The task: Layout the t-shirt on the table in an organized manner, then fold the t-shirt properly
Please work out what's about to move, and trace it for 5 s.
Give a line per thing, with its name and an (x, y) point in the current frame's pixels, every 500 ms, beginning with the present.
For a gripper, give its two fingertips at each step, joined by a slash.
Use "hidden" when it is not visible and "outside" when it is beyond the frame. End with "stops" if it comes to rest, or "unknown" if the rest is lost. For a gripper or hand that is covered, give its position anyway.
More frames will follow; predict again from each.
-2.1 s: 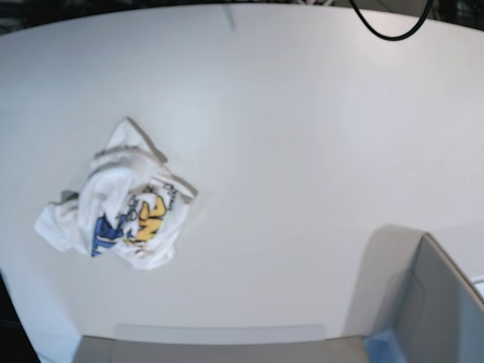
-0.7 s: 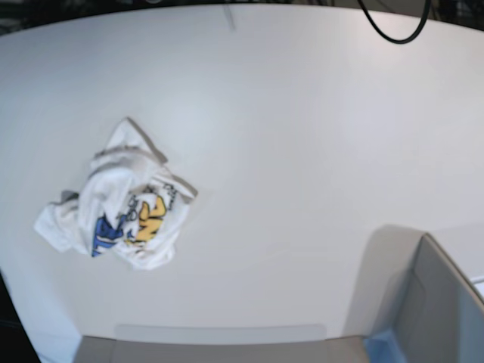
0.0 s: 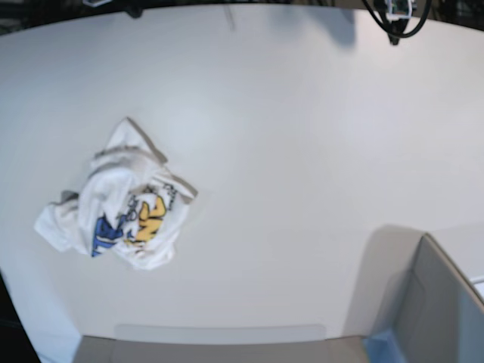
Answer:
robot's left gripper: (386, 32)/(385, 31) (324, 96)/(315, 95) (318, 168)/(301, 166) (317, 161)/(301, 159) (275, 157)/(259, 152) (279, 156)/(263, 151) (258, 148)/(242, 142) (189, 152)/(172, 139) (183, 181)/(161, 165) (225, 162)/(203, 147) (233, 160)/(210, 146)
robot's right gripper: (128, 20)/(128, 20) (96, 76)/(86, 76) (88, 163)/(80, 161) (99, 164)/(89, 159) (105, 159)/(95, 154) (113, 177)/(113, 177) (37, 204)/(36, 204) (32, 159)/(29, 156) (77, 151)/(66, 147) (112, 160)/(105, 153) (112, 188)/(110, 186)

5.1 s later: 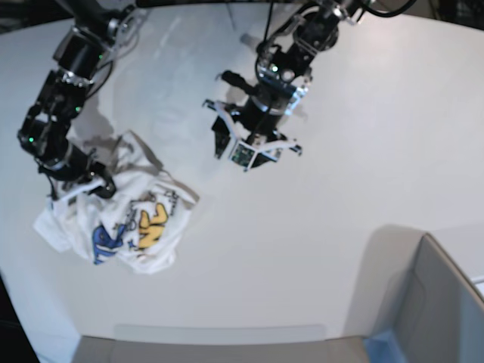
white printed t-shirt: (122, 209) (114, 205) (111, 203) (111, 203) (111, 203) (111, 203) (111, 203) (111, 203) (113, 201) (115, 200) (117, 198)
robot's left gripper: (234, 161)/(211, 148) (221, 165)/(198, 152) (185, 183)/(163, 171) (195, 208)/(174, 199) (207, 217)/(185, 212) (205, 209)/(183, 201) (201, 207)/(180, 199) (198, 206)/(176, 198) (186, 211)/(164, 202) (180, 213)/(170, 209) (176, 226)/(174, 225)
robot's right gripper: (109, 193)/(109, 192) (62, 210)/(62, 210) outside outside (1, 128)/(1, 128) (7, 123)/(7, 123) (9, 122)/(8, 122) (12, 120)/(11, 120) (12, 119)/(12, 119) (12, 118)/(12, 118) (12, 126)/(12, 125)

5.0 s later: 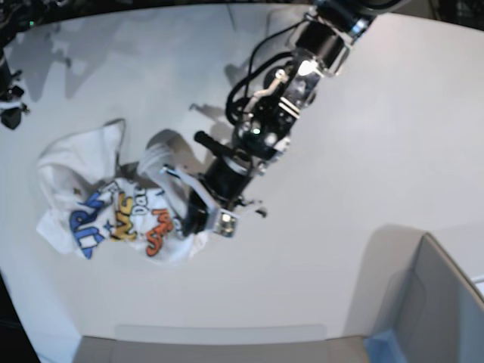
white printed t-shirt: (117, 198) (170, 191) (181, 189) (183, 187) (185, 186) (185, 186) (188, 188) (184, 205) (189, 208) (203, 203) (212, 203)
robot's left gripper: (176, 226)/(174, 225) (270, 215)/(269, 215) (274, 203)/(273, 202) (283, 199)/(282, 199) (282, 196)/(281, 195) (281, 197)/(280, 197) (284, 198)/(282, 198) (334, 214)/(333, 214) (366, 209)/(364, 209) (331, 233)/(321, 233) (339, 222)/(321, 221)
robot's right gripper: (12, 126)/(12, 125) (55, 146)/(47, 142) (102, 149)/(92, 144) (107, 141)/(98, 133) (113, 123)/(106, 113) (95, 137)/(90, 126) (123, 151)/(122, 149) (77, 205)/(76, 204) (33, 230)/(32, 230) (74, 233)/(71, 232) (80, 228)/(63, 224)

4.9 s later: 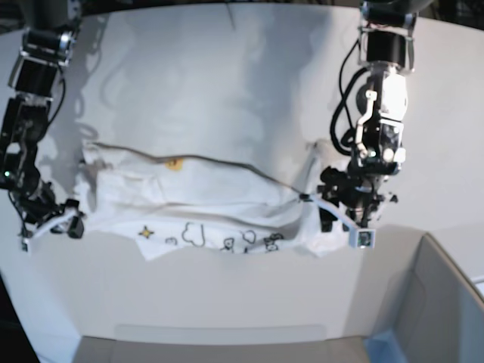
robot's left gripper: (334, 226)/(316, 225) (356, 201)/(338, 201) (355, 201)/(337, 202) (355, 201)/(337, 202) (355, 202)/(337, 202) (350, 202)/(332, 202) (307, 179)/(289, 175) (306, 171)/(287, 164) (318, 169)/(294, 160) (333, 183)/(316, 178) (356, 216)/(355, 216)
robot's right gripper: (76, 237)/(60, 231) (101, 178)/(85, 172) (87, 175)/(74, 165) (99, 186)/(86, 176) (98, 187)/(84, 179) (98, 187)/(97, 186) (77, 237)/(76, 237) (80, 228)/(79, 228) (81, 223)/(80, 222) (79, 223)/(79, 223) (63, 245)/(63, 245)

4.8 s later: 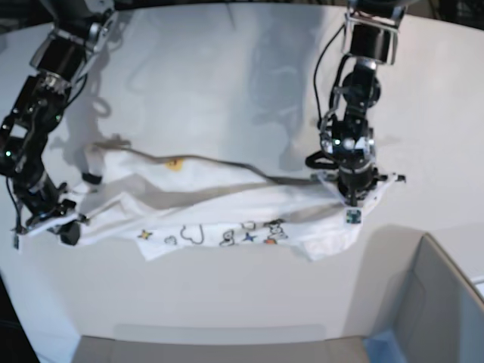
white printed t-shirt: (216, 204) (213, 202) (208, 202) (206, 203) (206, 203) (206, 203) (206, 203) (206, 203) (213, 200) (223, 195) (225, 210)
robot's left gripper: (353, 202)/(352, 202) (365, 194)/(363, 194) (335, 221)/(313, 210) (372, 226)/(343, 228) (356, 211)/(334, 213) (359, 220)/(337, 223) (344, 208)/(329, 209) (338, 217)/(337, 217) (378, 215)/(377, 215) (400, 175)/(399, 175) (442, 208)/(441, 209)
robot's right gripper: (71, 239)/(70, 239) (43, 233)/(42, 232) (53, 226)/(53, 225) (59, 223)/(58, 222) (62, 216)/(62, 215) (66, 213)/(66, 212) (67, 210)/(66, 210) (67, 210)/(66, 210) (54, 226)/(54, 225) (32, 188)/(31, 188) (9, 230)/(9, 230)

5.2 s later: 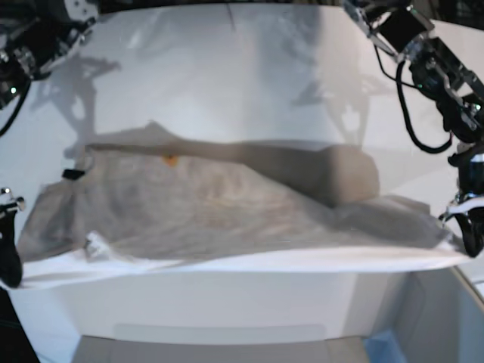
white printed t-shirt: (223, 222) (238, 269) (250, 230) (245, 185) (243, 179) stops
robot's left gripper: (466, 252)/(466, 253) outside outside outside (415, 253)/(414, 254) (397, 266)/(385, 273) (390, 273)/(370, 280) (401, 245)/(382, 253) (397, 235)/(378, 242) (401, 218)/(381, 224) (399, 213)/(379, 219)
robot's right gripper: (9, 282)/(8, 281) outside outside outside (52, 285)/(51, 285) (77, 287)/(72, 282) (87, 296)/(58, 277) (110, 252)/(70, 243) (131, 247)/(88, 241) (140, 235)/(96, 233) (142, 234)/(98, 235)

